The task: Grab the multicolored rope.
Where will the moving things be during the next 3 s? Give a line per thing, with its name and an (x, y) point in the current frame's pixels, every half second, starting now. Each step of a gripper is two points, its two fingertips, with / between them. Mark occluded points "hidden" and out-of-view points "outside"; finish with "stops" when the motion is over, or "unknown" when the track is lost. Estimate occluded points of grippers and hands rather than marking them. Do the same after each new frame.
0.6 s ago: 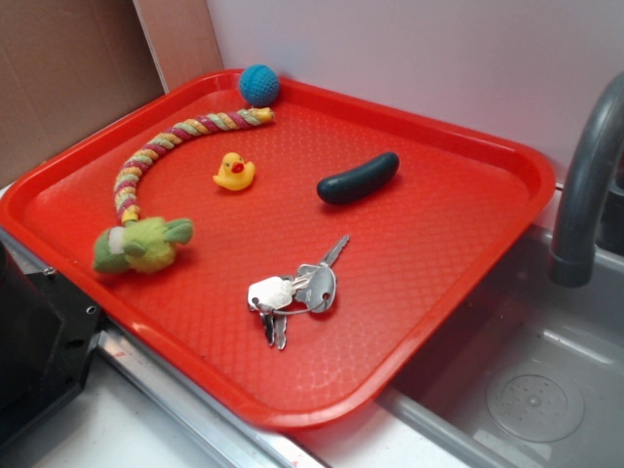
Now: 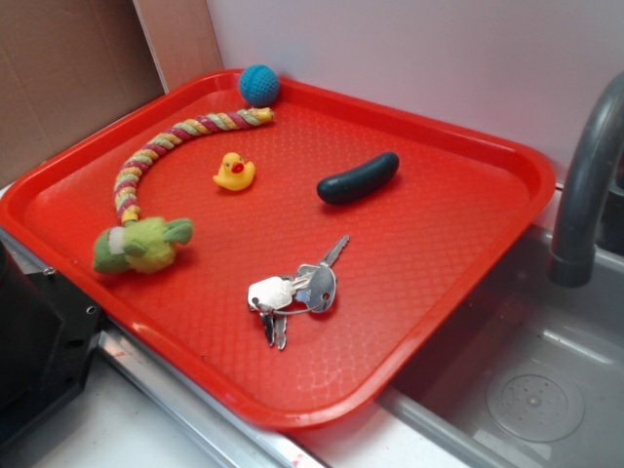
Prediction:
gripper: outside (109, 3)/(189, 13) (95, 101)/(171, 119) (97, 145)/(167, 161) (101, 164)/(157, 175) (111, 167)/(148, 176) (111, 163)/(147, 173)

